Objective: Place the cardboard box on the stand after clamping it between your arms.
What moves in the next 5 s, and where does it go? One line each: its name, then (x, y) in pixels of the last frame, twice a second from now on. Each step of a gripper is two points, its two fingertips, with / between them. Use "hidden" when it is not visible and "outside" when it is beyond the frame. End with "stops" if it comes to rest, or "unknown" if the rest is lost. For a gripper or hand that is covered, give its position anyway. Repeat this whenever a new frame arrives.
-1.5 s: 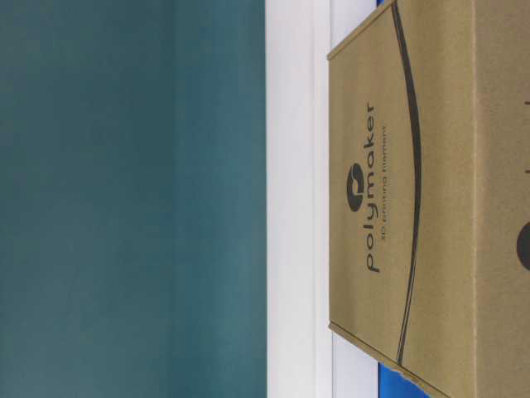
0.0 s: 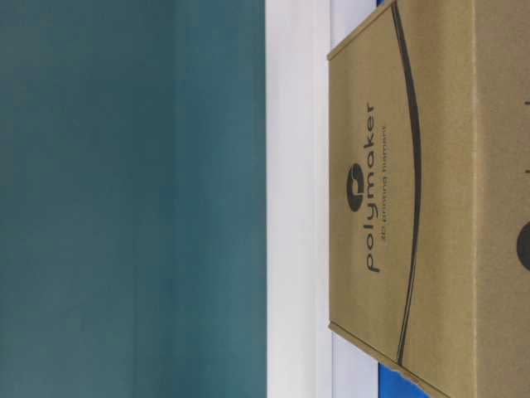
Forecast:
brown cardboard box: (447, 192) (447, 192) (447, 192) (447, 193) (420, 193) (307, 190) (244, 188) (243, 173) (244, 180) (238, 188) (231, 189)
left gripper: outside outside (395, 367)/(396, 378) (418, 352)/(424, 373) (388, 352)/(394, 373) (269, 355)/(275, 375) (217, 345)/(223, 364) (212, 324)/(217, 341) (232, 319)/(237, 332) (236, 313)/(240, 324) (215, 300)/(218, 311)
right gripper: outside outside outside (409, 52)/(416, 35) (382, 52)/(388, 35) (268, 47)/(275, 31) (222, 44)/(229, 27) (238, 54)/(244, 39) (243, 64)/(250, 49) (244, 75)/(251, 61) (242, 82)/(248, 71)

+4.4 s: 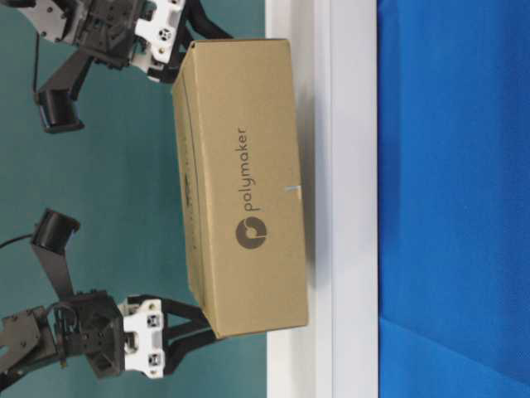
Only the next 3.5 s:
brown cardboard box: (241, 187) (230, 192) (238, 178) (254, 188) (263, 193) (265, 190) stops
left gripper: (243, 317)/(247, 328) (212, 301)/(215, 312) (225, 299)/(228, 307) (232, 295)/(235, 305) (242, 297)/(245, 306) (248, 298)/(251, 307) (251, 320)/(254, 329) (185, 370)/(190, 379)
right gripper: (245, 73)/(252, 59) (242, 81)/(248, 70) (244, 87)/(249, 77) (265, 84)/(270, 75) (272, 86)/(277, 77) (274, 80)/(279, 71) (274, 64)/(278, 56) (201, 29)/(209, 21)

